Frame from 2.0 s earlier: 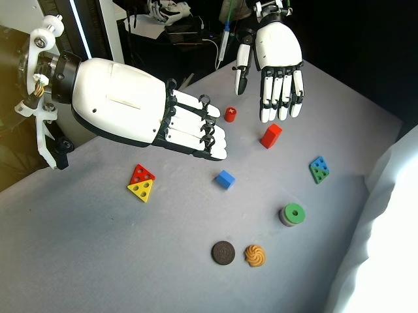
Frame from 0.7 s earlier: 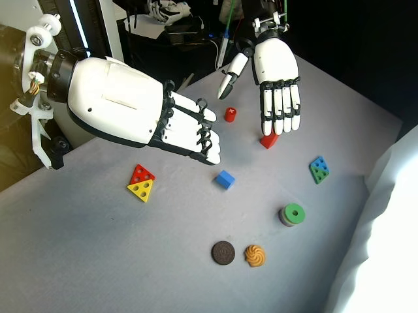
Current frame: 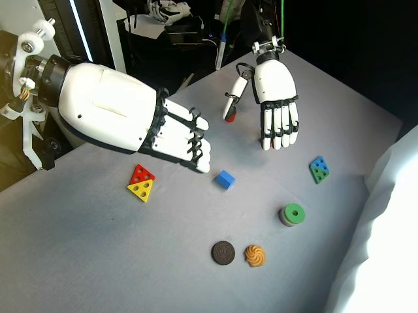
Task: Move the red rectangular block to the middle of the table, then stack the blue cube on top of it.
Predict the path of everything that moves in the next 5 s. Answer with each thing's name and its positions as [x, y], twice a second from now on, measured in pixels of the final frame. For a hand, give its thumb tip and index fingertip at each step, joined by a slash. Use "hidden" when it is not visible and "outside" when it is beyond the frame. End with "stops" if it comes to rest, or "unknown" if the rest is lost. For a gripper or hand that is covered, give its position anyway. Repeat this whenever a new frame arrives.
left robot hand: [148, 110]/[208, 127] [148, 122]/[202, 142] [159, 122]/[212, 142] [160, 121]/[212, 140] [160, 121]/[212, 140] [160, 118]/[212, 136] [159, 116]/[212, 132] [159, 115]/[212, 131] [158, 113]/[210, 129] stops
right robot hand: [225, 119]/[266, 149] [239, 127]/[271, 151] [250, 128]/[283, 151] [253, 125]/[278, 145] [253, 127]/[278, 148] [252, 131]/[279, 152] [253, 134]/[280, 155] [253, 135]/[281, 155] [254, 135]/[280, 154] [258, 136]/[280, 152] [262, 135]/[276, 148]

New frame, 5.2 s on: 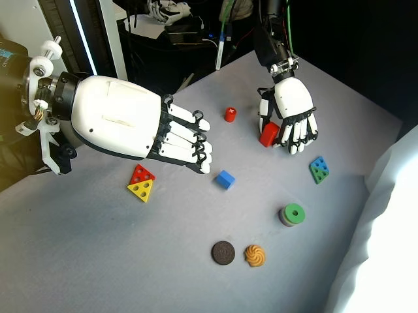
red rectangular block: [269, 134] [268, 135] [264, 138] [257, 140] [249, 143] [239, 147] [233, 151] [238, 151] stops
left robot hand: [158, 111]/[210, 127] [158, 117]/[208, 135] [159, 137]/[203, 158] [160, 134]/[203, 155] [161, 132]/[203, 152] stops
right robot hand: [263, 134]/[274, 146] [261, 135]/[273, 147] [259, 135]/[270, 149] [252, 136]/[264, 152] [246, 138]/[258, 154] [237, 141]/[249, 158] [233, 145]/[244, 161] [236, 145]/[247, 161] [235, 146]/[250, 161] [231, 148]/[254, 166] [229, 149]/[259, 170]

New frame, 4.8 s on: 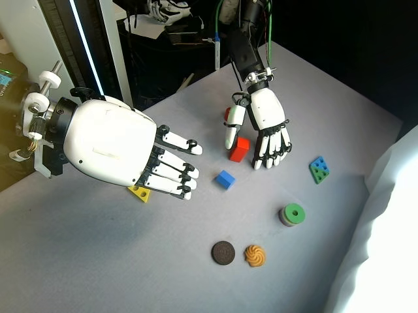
left robot hand: [160, 132]/[202, 151] [159, 135]/[202, 152] [170, 140]/[212, 153] [201, 139]/[238, 154] [212, 141]/[258, 161] [222, 143]/[277, 167] [223, 152]/[271, 173] [223, 162]/[266, 180] [223, 167]/[262, 184] stops
right robot hand: [229, 149]/[256, 169] [233, 147]/[267, 170] [246, 133]/[287, 159] [251, 112]/[290, 140] [251, 108]/[286, 135] [251, 104]/[282, 130] [253, 105]/[284, 129] [255, 106]/[287, 127] [257, 106]/[288, 127] stops

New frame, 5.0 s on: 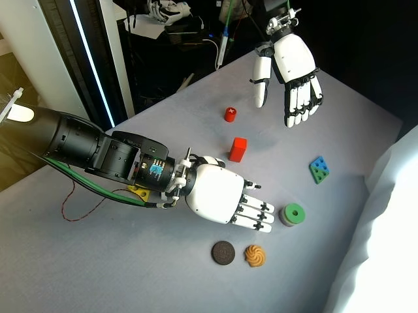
left robot hand: [225, 170]/[261, 187] [225, 172]/[258, 191] [224, 174]/[251, 190] [224, 176]/[245, 188] [226, 175]/[246, 186] [229, 174]/[247, 184] [241, 157]/[257, 163] [255, 130]/[271, 134] [258, 117]/[273, 120] [260, 118]/[275, 122] [255, 124]/[270, 127]

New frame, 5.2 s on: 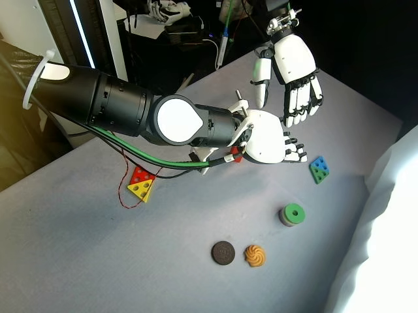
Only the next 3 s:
left robot hand: [253, 126]/[268, 129] [249, 130]/[264, 133] [247, 132]/[263, 136] [246, 134]/[264, 137] [244, 128]/[289, 131] [211, 124]/[250, 125] [178, 120]/[211, 120]

